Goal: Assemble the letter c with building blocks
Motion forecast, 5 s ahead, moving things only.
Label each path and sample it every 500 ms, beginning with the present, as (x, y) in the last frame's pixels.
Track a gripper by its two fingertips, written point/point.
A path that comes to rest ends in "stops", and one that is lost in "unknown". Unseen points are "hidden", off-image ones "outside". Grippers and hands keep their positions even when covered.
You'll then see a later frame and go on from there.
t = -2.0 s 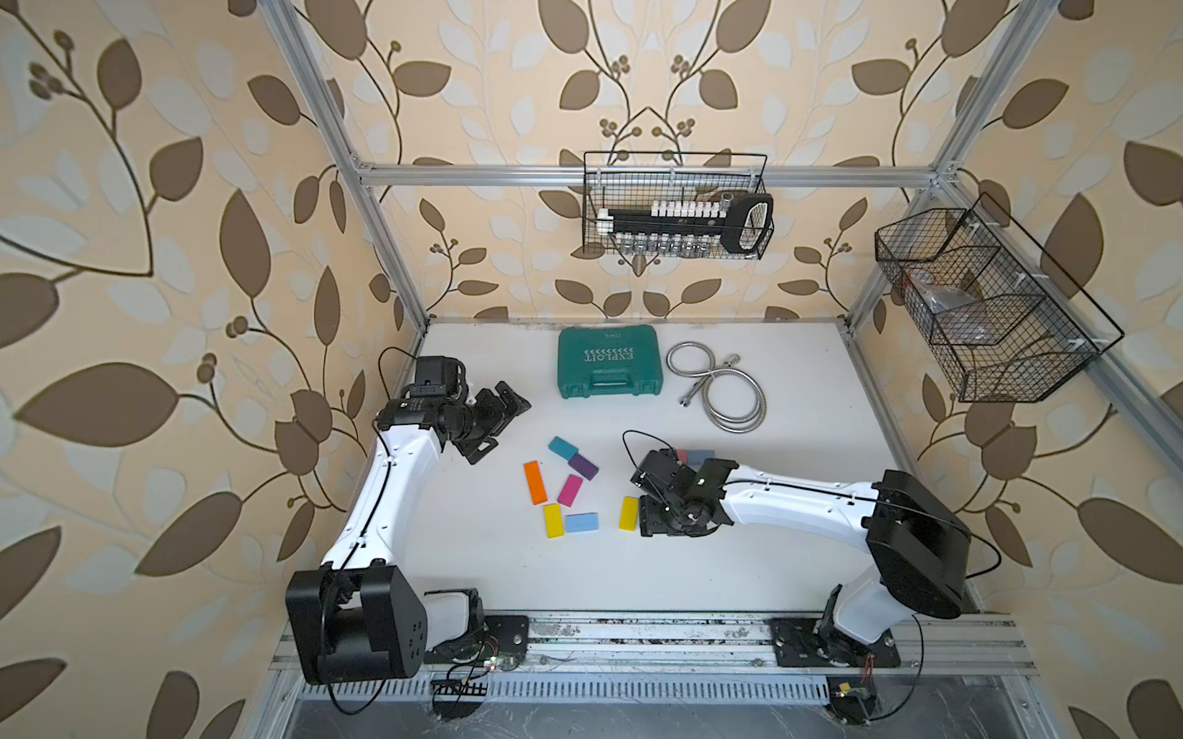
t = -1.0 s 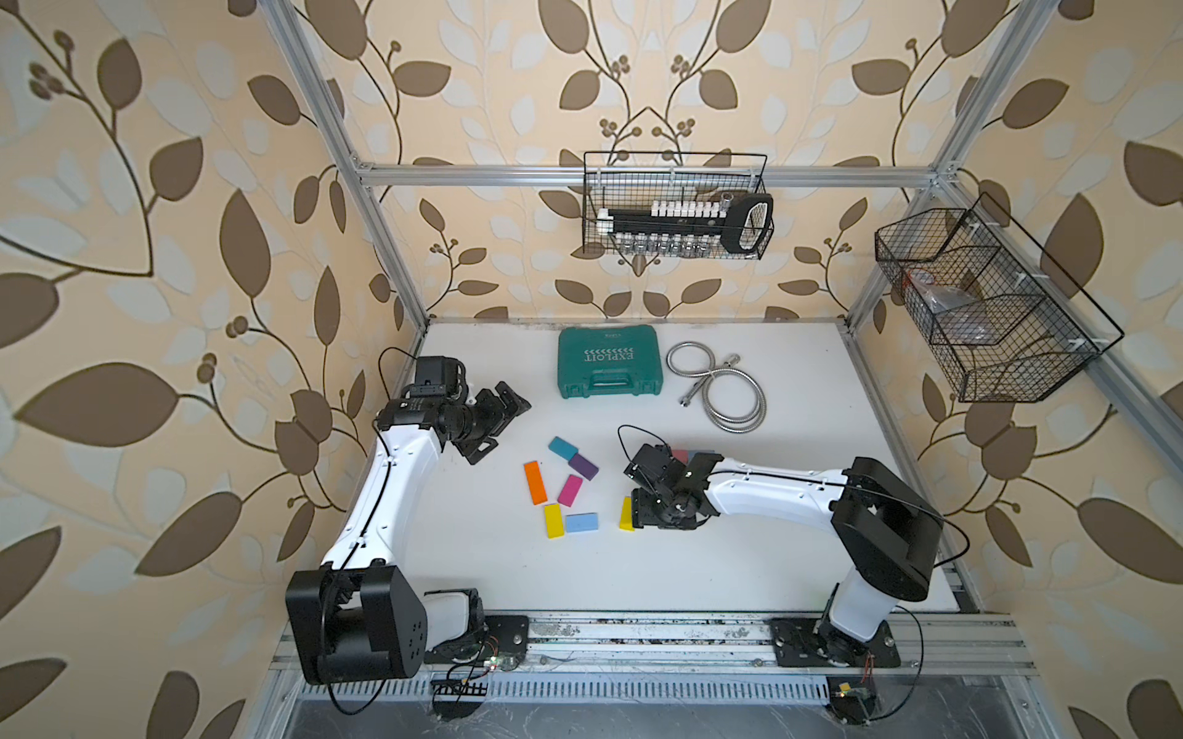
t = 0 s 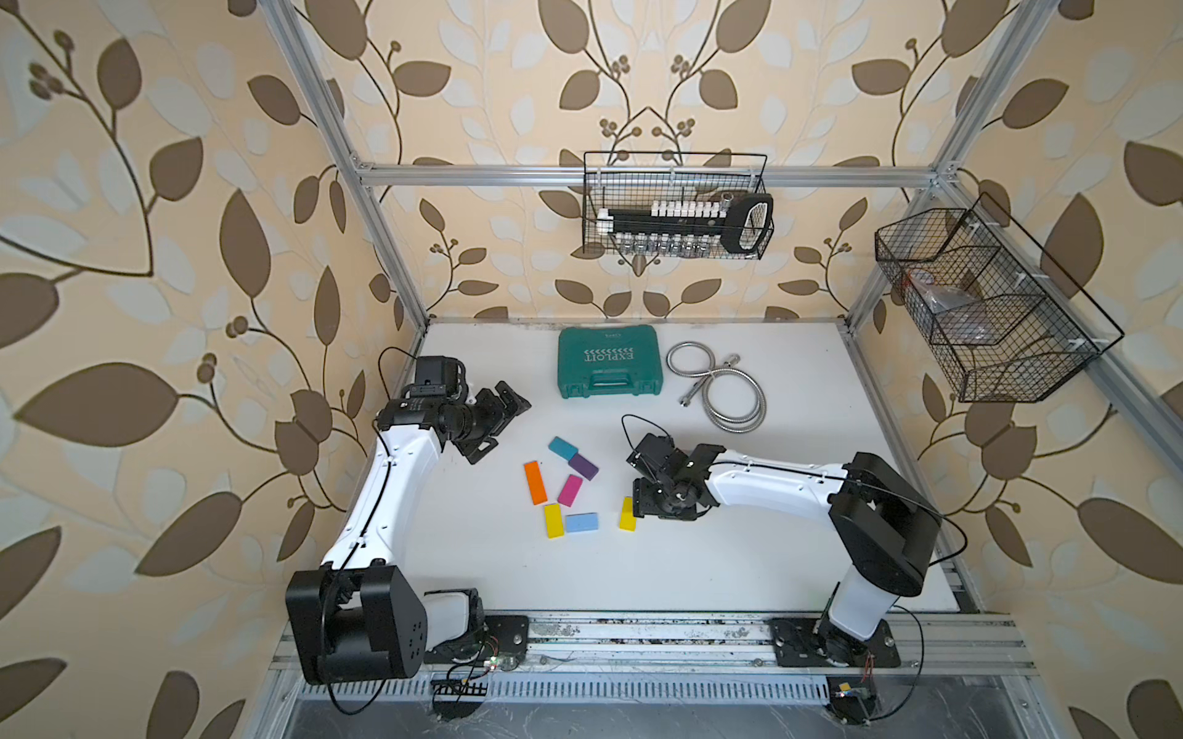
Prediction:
robot's right gripper: (636, 508)/(670, 510) (641, 479)/(675, 483) (641, 499)/(675, 500) (637, 509)/(670, 510) (637, 512)/(670, 513) (639, 510)/(672, 512) (639, 510)/(671, 512) (637, 509)/(670, 511) (627, 448)/(662, 450) (619, 496)/(652, 490) (620, 504)/(652, 498)

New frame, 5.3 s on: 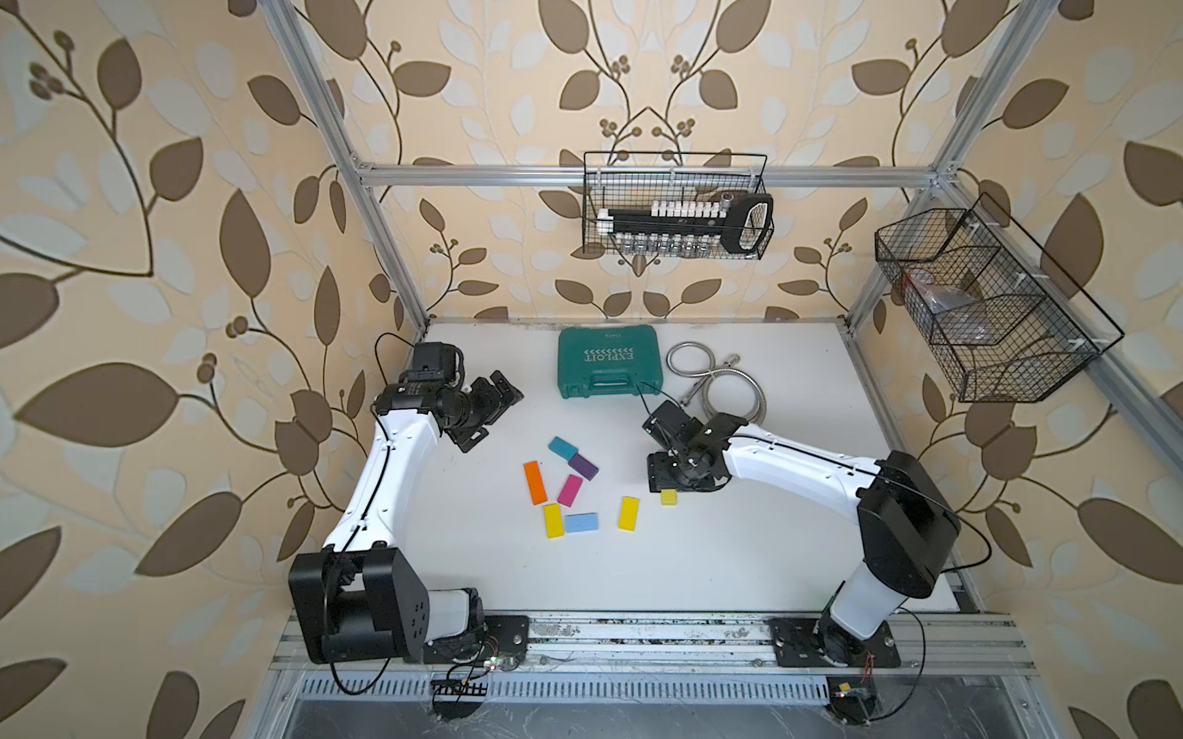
yellow block: (628, 514) (628, 514) hidden hidden hidden (711, 502) (715, 515) stops
robot's right gripper: (652, 483)/(687, 483) (627, 498)/(659, 495) (617, 519)/(647, 514) (619, 520)/(640, 516) (629, 510)/(639, 508) (707, 505)/(717, 510) (711, 512)/(720, 524) (689, 462)/(725, 478) (699, 502)/(738, 492) (694, 520)/(730, 508) (692, 528)/(730, 515)

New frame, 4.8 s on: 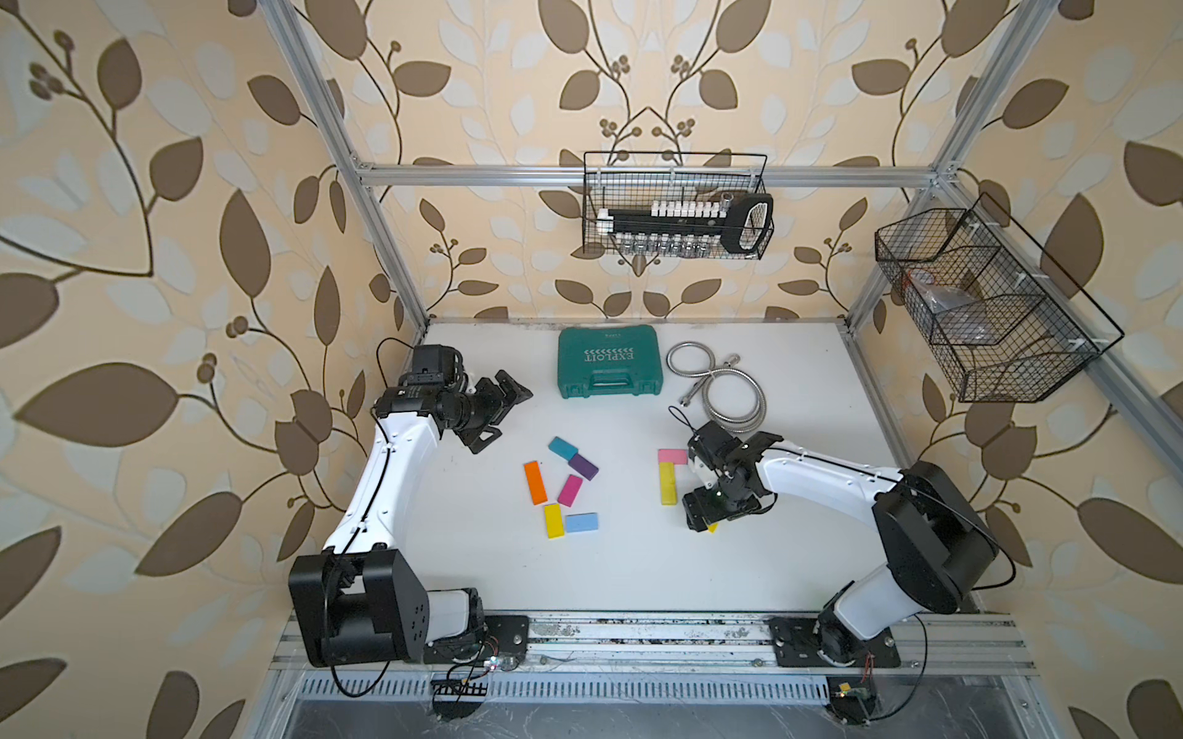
yellow block: (712, 514) hidden (713, 517) (721, 548) (739, 565) (739, 565) (739, 565) (712, 557) (689, 549) (678, 543) (678, 543)
robot's right gripper: (691, 526)/(728, 513) (699, 530)/(737, 518) (697, 521)/(730, 508) (699, 521)/(721, 512) (697, 511)/(731, 504) (725, 553)/(761, 552) (722, 570)/(754, 565) (708, 544)/(716, 546) (688, 545)/(695, 554) (674, 489)/(705, 507) (668, 542)/(692, 515)

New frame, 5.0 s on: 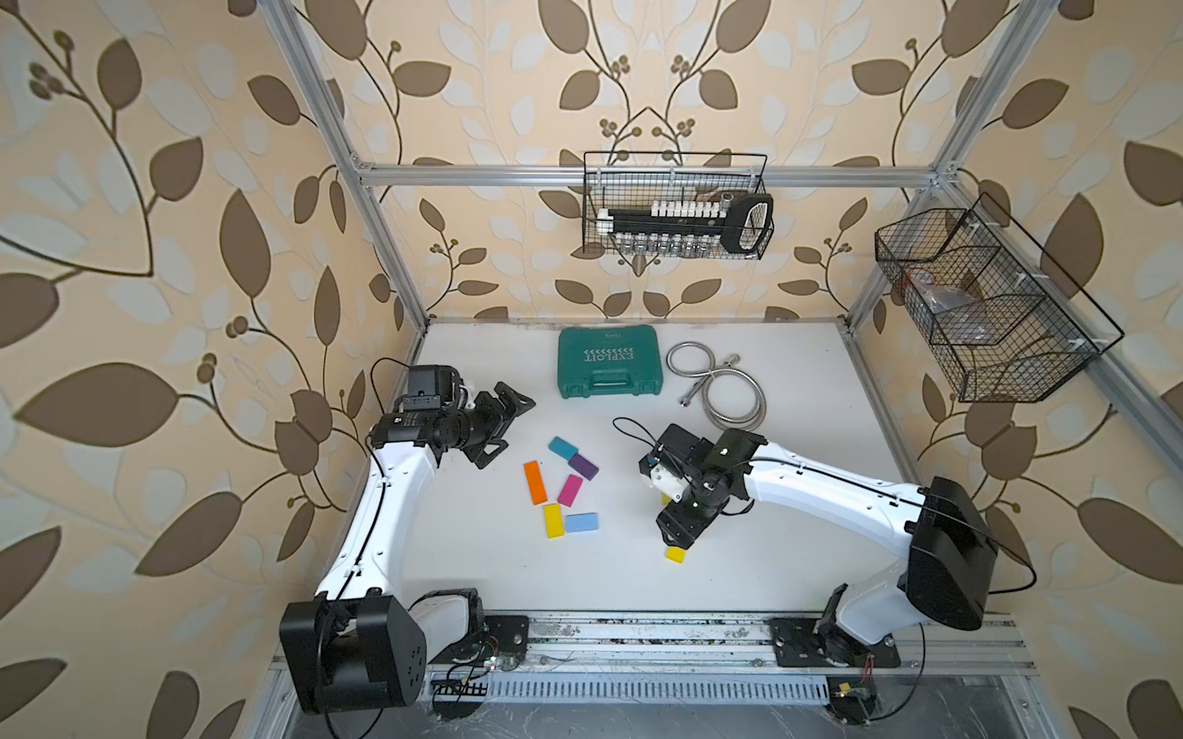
robot's right gripper: (668, 542)/(692, 515) (677, 568)/(694, 534) (673, 564)/(691, 529) (673, 561)/(687, 534) (661, 521)/(685, 512) stops

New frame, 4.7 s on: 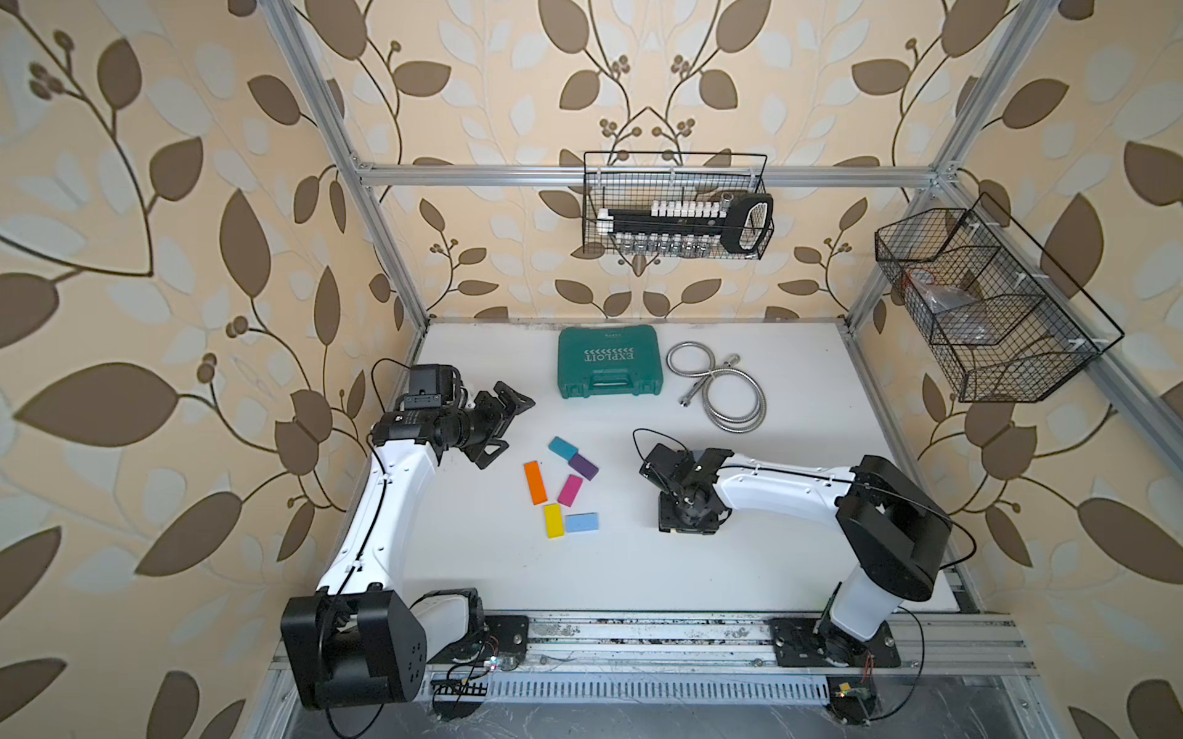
robot's left gripper: (508, 442)/(532, 403) (508, 441)/(532, 401) (508, 441)/(532, 401) (508, 441)/(532, 401) (508, 441)/(532, 401) (508, 441)/(532, 401) (495, 433)/(521, 393) (473, 434)/(497, 392) stops
robot's right gripper: (666, 525)/(693, 527) (667, 523)/(694, 524) (667, 519)/(694, 521) (666, 516)/(694, 519) (665, 515)/(693, 517) (660, 512)/(698, 515) (621, 488)/(660, 483) (574, 517)/(611, 513) (566, 518)/(602, 515) (569, 523)/(605, 520) (577, 521)/(601, 518)

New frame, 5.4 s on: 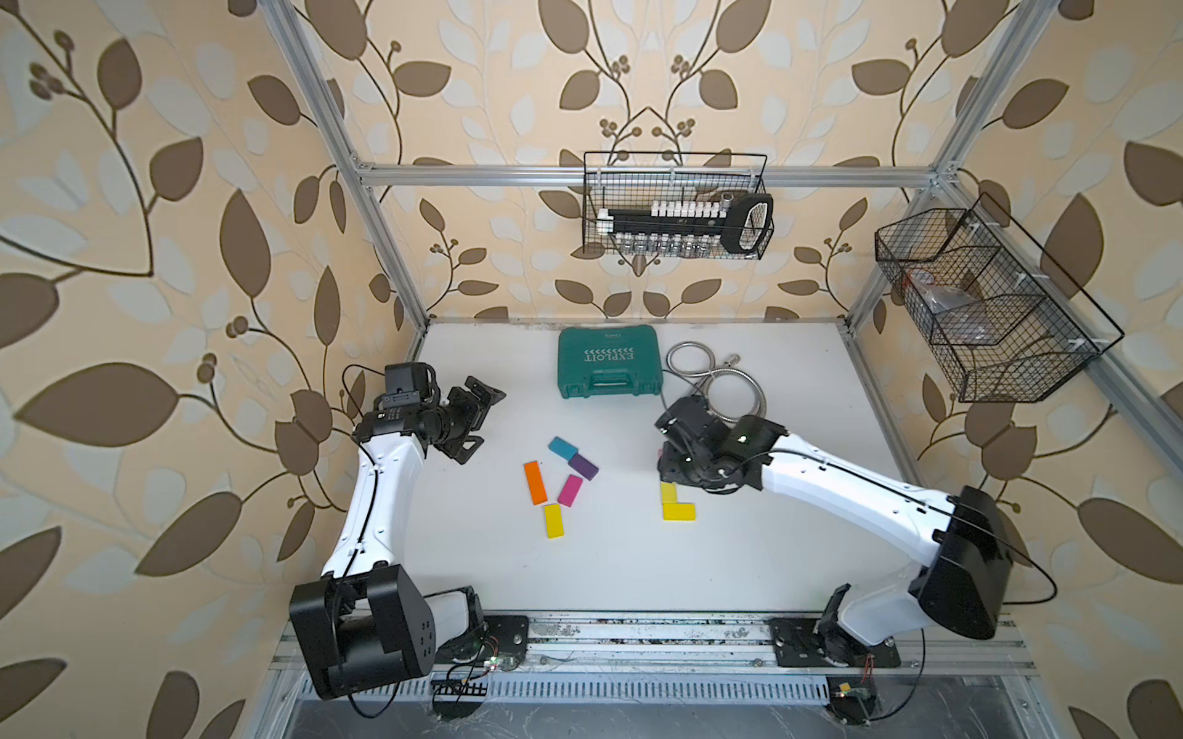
robot's right gripper: (661, 468)/(687, 472) (728, 495)/(753, 502) (713, 505)/(737, 509) (709, 511)/(737, 515) (705, 508)/(744, 515) (704, 511)/(749, 522) (698, 506)/(741, 519) (694, 504)/(737, 518) stops

